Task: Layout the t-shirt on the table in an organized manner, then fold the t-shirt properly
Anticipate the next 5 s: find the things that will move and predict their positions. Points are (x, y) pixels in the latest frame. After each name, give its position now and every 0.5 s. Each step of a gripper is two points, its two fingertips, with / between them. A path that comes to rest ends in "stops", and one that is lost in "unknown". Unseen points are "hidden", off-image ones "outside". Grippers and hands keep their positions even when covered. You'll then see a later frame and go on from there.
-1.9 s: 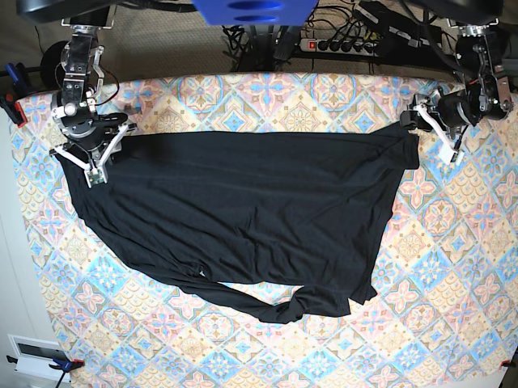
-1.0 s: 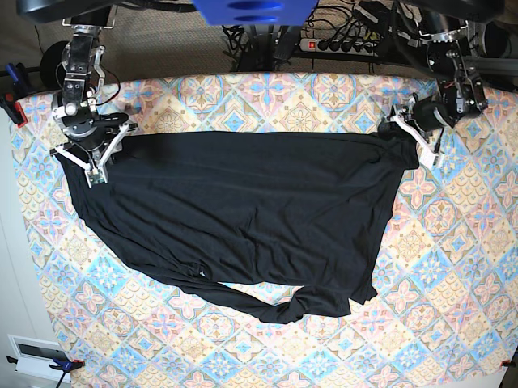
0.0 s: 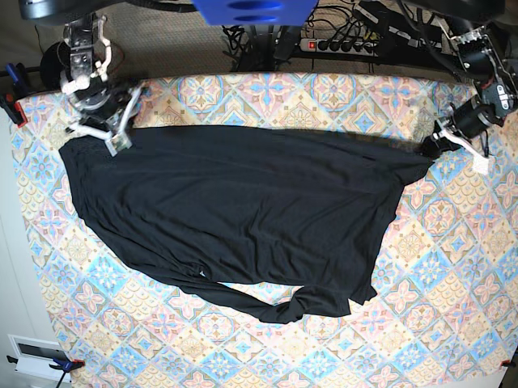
black long-sleeved t-shirt: (244, 205) (244, 205) (244, 204) (242, 201) (245, 195) (247, 190) stops
robot's left gripper: (424, 156)/(424, 156) (429, 158)/(428, 158) (429, 157)/(429, 157) (437, 159)/(437, 159) (455, 158)/(455, 158) (455, 172)/(455, 172) (439, 176)/(439, 176) (440, 173)/(439, 173) (429, 171)/(428, 171) stops
robot's right gripper: (126, 125)/(113, 131) (136, 118)/(125, 128) (139, 128)/(129, 137) (133, 124)/(132, 125) (142, 89)/(141, 89) (127, 111)/(127, 112) (122, 119)/(120, 121) (129, 106)/(115, 112) (111, 142)/(100, 140) (112, 117)/(104, 113) (110, 106)/(102, 100)

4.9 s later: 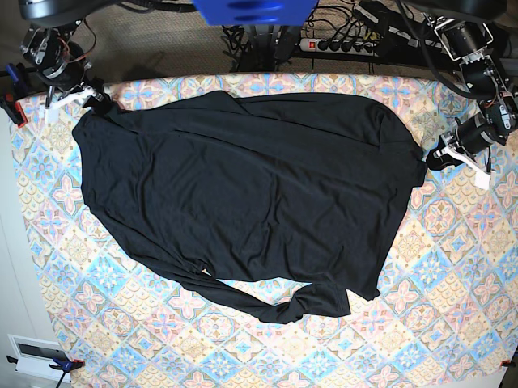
robot's left gripper: (429, 168)/(429, 168) (426, 167)/(426, 167) (411, 124)/(411, 124) (409, 114)/(396, 116) (383, 128)/(373, 129) (410, 134)/(409, 134) (417, 145)/(416, 145) (411, 144)/(411, 144) (411, 144)/(410, 144) (414, 145)/(413, 145) (419, 174)/(418, 174)
robot's right gripper: (110, 106)/(102, 100) (109, 106)/(103, 100) (108, 107)/(106, 106) (110, 109)/(108, 108) (109, 109)/(108, 108) (111, 115)/(110, 114) (120, 89)/(116, 86) (127, 93)/(120, 88) (139, 103)/(133, 99) (137, 104)/(137, 103) (134, 108)/(133, 107)

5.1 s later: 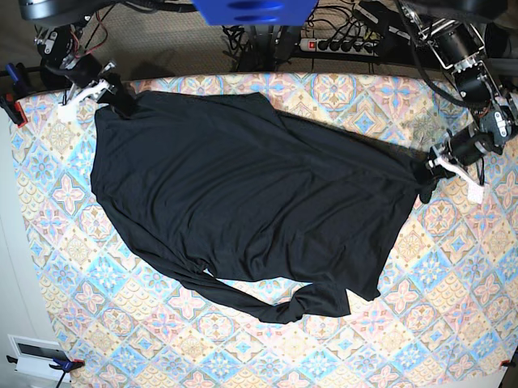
black long-sleeved t-shirt: (247, 195) (243, 209) (243, 216) stops
robot's left gripper: (419, 183)/(418, 184) (409, 215)/(409, 216) (384, 231)/(383, 231) (388, 217)/(388, 217) (404, 205)/(392, 208) (419, 185)/(410, 190) (398, 197)/(388, 203) (390, 198)/(389, 199) stops
robot's right gripper: (134, 108)/(133, 107) (119, 126)/(119, 126) (119, 138)/(119, 137) (113, 144)/(113, 143) (111, 146)/(111, 145) (111, 146)/(111, 145) (111, 146)/(111, 145) (113, 141)/(110, 137) (105, 128)/(101, 124) (108, 121)/(104, 115) (108, 128)/(104, 122)

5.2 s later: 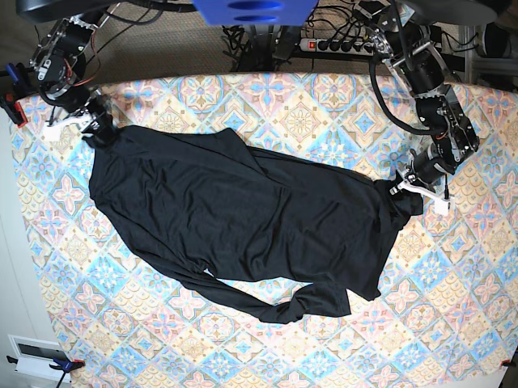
black long-sleeved t-shirt: (244, 217) (244, 217) (254, 209) (264, 201) (273, 190) (280, 171) (281, 160) (280, 155) stops
robot's left gripper: (392, 198)/(391, 198) (392, 198)/(391, 198) (393, 198)/(392, 198) (417, 181)/(416, 182) (440, 146)/(439, 146) (455, 115)/(454, 115) (448, 105)/(447, 106) (450, 99)/(446, 101) (475, 102)/(469, 107) (478, 110)/(473, 115) (469, 111)/(464, 115)
robot's right gripper: (116, 139)/(112, 133) (116, 150)/(111, 145) (116, 144)/(115, 144) (117, 143)/(117, 142) (123, 123)/(122, 123) (125, 110)/(124, 110) (124, 105)/(123, 105) (110, 101)/(105, 98) (96, 112)/(89, 109) (131, 115)/(121, 120) (176, 95)/(169, 106)

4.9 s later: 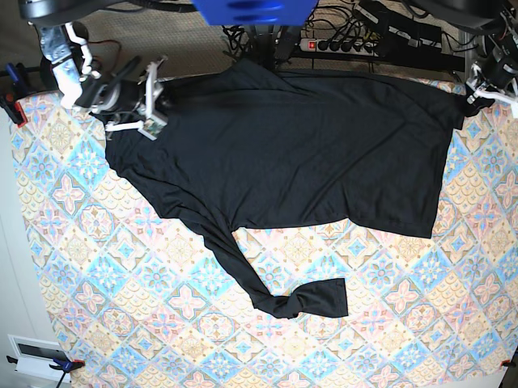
robot's left gripper: (471, 110)/(466, 115) (463, 108)/(457, 113) (463, 109)/(457, 113) (463, 110)/(457, 114) (458, 110)/(452, 114) stops
robot's right gripper: (168, 100)/(160, 110) (202, 84)/(196, 96) (202, 100)/(200, 104) (198, 125)/(196, 127) (210, 81)/(205, 91) (223, 79)/(214, 98) (235, 89)/(229, 104) (231, 101)/(231, 102) (235, 73)/(225, 98) (235, 76)/(226, 99) (231, 87)/(230, 89)

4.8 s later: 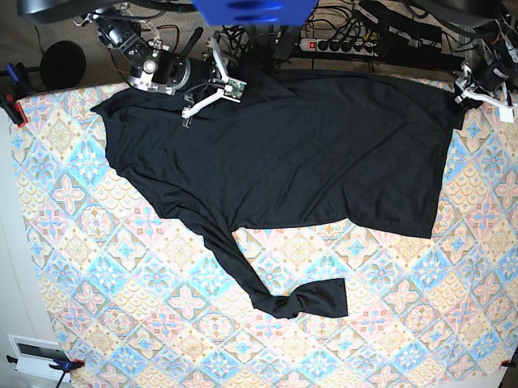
robot's left gripper: (458, 110)/(452, 114) (458, 114)/(452, 118) (458, 113)/(452, 117) (455, 112)/(449, 116) (457, 124)/(451, 128) (463, 182)/(455, 186) (444, 226)/(437, 231) (425, 229)/(410, 236) (445, 229)/(429, 236) (433, 214)/(418, 221) (422, 214)/(421, 214)
robot's right gripper: (232, 82)/(228, 93) (224, 96)/(223, 97) (219, 127)/(219, 128) (206, 149)/(197, 161) (224, 110)/(219, 117) (222, 130)/(217, 136) (211, 141)/(206, 147) (210, 142)/(205, 148) (210, 150)/(205, 157) stops

